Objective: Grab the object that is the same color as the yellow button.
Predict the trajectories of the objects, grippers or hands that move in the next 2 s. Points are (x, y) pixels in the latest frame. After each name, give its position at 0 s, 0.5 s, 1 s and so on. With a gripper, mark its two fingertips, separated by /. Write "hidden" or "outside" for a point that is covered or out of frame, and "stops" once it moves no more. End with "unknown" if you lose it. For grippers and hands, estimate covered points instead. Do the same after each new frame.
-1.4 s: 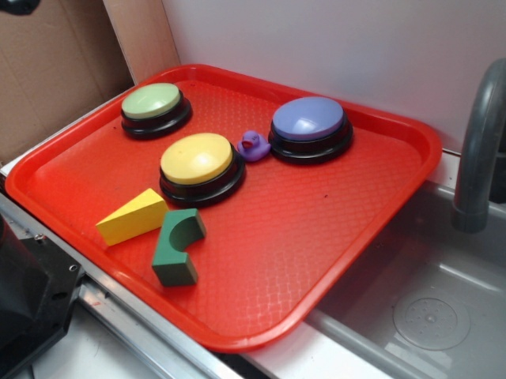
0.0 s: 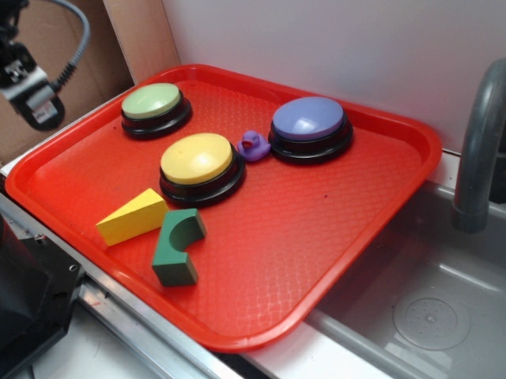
yellow wedge block: (135, 217) (135, 217) (135, 217) (134, 212) (125, 180)
robot's right gripper: (28, 87)/(56, 111) (80, 152)/(105, 179) (115, 200)/(135, 229) (123, 214)/(138, 236) (110, 200)/(121, 210)

